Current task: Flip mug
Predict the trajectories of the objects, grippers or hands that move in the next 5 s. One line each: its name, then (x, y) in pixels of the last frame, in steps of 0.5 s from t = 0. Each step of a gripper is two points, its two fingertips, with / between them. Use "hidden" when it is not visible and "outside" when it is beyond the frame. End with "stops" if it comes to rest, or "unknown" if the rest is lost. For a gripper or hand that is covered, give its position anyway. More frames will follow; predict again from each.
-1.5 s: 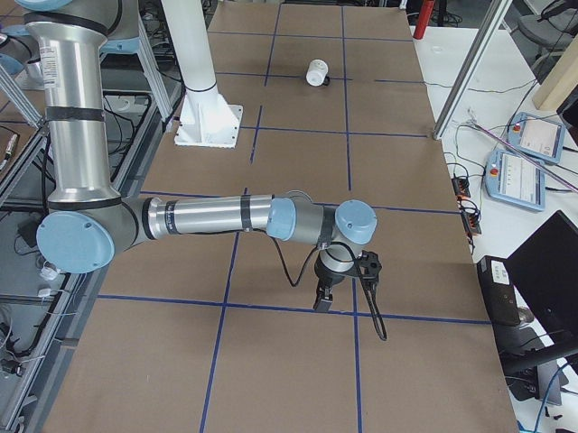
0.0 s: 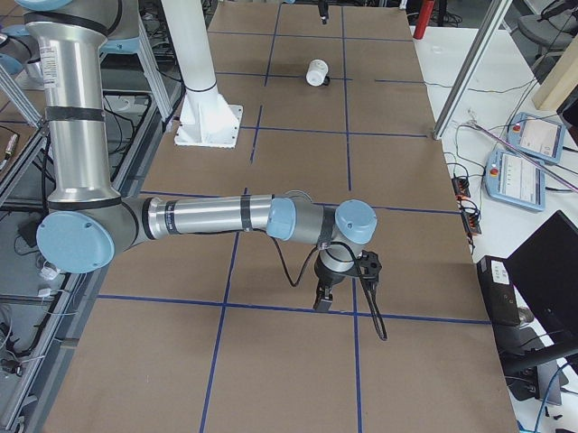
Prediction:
white mug: (317, 73) (317, 73) (317, 73) (317, 73) (317, 73) (318, 73) (319, 72) (324, 77) (328, 85) (322, 99) (316, 113)
left gripper: (325, 23)/(324, 22) (324, 37)/(322, 37) (322, 51)/(320, 53) (320, 58)/(318, 61) (316, 61)/(315, 64) (316, 64)/(316, 66) (318, 67)/(317, 67) (324, 75)/(324, 73) (330, 86)/(330, 82) (324, 102)/(324, 97) (318, 118)/(318, 113)

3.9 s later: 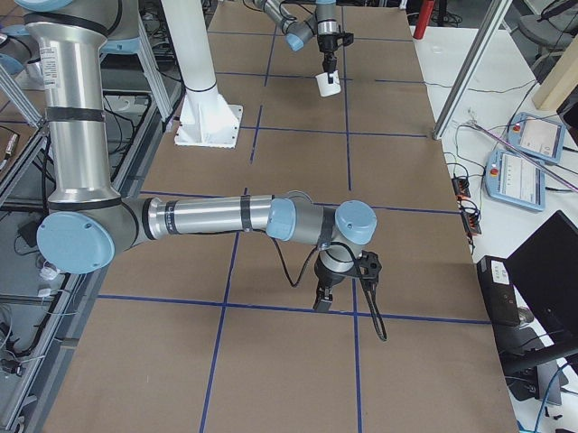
white mug: (329, 83) (323, 97) (317, 111) (313, 121) stops
left gripper: (331, 83)/(331, 79) (325, 99)/(325, 95) (319, 115)/(319, 110) (315, 123)/(315, 117) (320, 102)/(320, 96) (338, 51)/(337, 46) outside outside outside outside outside

